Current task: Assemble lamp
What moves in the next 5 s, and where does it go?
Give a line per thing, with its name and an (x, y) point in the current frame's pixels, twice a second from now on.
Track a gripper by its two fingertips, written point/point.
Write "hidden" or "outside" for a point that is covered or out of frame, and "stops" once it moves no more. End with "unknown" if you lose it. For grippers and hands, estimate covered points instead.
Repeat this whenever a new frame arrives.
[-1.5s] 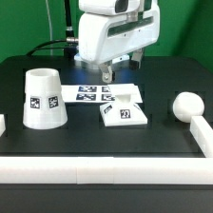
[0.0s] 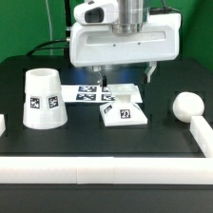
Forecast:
white square lamp base: (123, 108) (122, 108) (120, 108) (121, 109) (129, 115) (151, 131) (161, 137) (161, 137) (167, 139) (172, 140) (176, 141)
gripper: (105, 86)/(141, 83) (102, 99)/(136, 95) (106, 99)/(132, 96) (106, 99)/(132, 96) (116, 106)/(143, 103) (142, 125)/(174, 122) (146, 127)/(179, 124) (146, 127)/(179, 124) (156, 129)/(189, 125) (155, 129)/(189, 125) (164, 133)/(198, 129)

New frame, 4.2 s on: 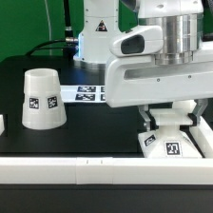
white square lamp base: (170, 139) (174, 140) (177, 142) stops
gripper: (156, 129)/(189, 125) (156, 129)/(190, 126) (164, 133)/(199, 130) (160, 134)/(203, 129) (154, 106)/(195, 103) (167, 93)/(206, 91) (164, 92)/(202, 90) (167, 89)/(205, 89) (169, 95)/(206, 94) (169, 103)/(205, 103) (168, 111)/(203, 111)

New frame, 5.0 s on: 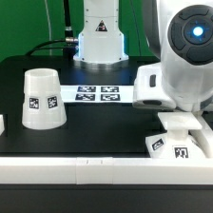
white lamp bulb: (188, 107) (187, 105) (183, 93) (174, 71) (171, 82) (163, 73) (158, 71) (167, 60) (181, 63) (189, 67) (185, 77)
gripper: (168, 111)/(203, 111) (171, 111)/(200, 111) (169, 101)/(199, 98) (160, 81)/(192, 74) (152, 93)/(185, 86) (147, 82)/(182, 75) (141, 80)/(178, 74) (143, 59)/(183, 56) (167, 62)/(207, 57) (170, 64)/(209, 60) (167, 80)/(205, 76)

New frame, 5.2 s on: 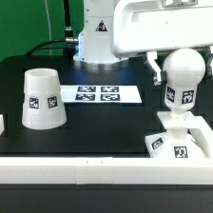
white lamp bulb: (182, 83) (181, 87) (181, 89) stops
gripper: (166, 83)/(204, 79) (165, 90)/(202, 86) (161, 89)/(205, 85) (162, 71)/(208, 67) (167, 61)/outside (162, 67)/(206, 61) (163, 70)/(206, 62) (163, 76)/(203, 68) (162, 85)/(201, 77) (165, 85)/(198, 78) (165, 85)/(203, 81)

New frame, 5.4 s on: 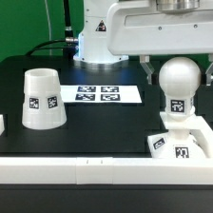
white lamp bulb: (180, 91) (183, 91) (185, 92) stops
gripper: (160, 83)/(201, 83) (165, 82)/(200, 86) (173, 81)/(200, 88) (163, 81)/(206, 85) (163, 83)/outside (164, 87)/(211, 81) (173, 88)/(205, 78) (177, 91)/(196, 79) (187, 91)/(185, 79) (194, 92)/(174, 80) (190, 91)/(175, 81)

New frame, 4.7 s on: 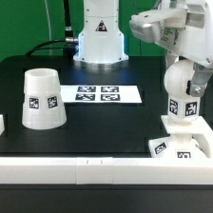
gripper: (194, 92)/(174, 80) (189, 91)/(176, 81) (179, 91)/(183, 82) (171, 89)/(193, 83) (168, 88)/(200, 84) (167, 87)/(204, 86) (166, 85)/(206, 88) (169, 84)/(204, 90) (176, 83)/(204, 91) (170, 84)/(211, 90) (163, 88)/(211, 87)

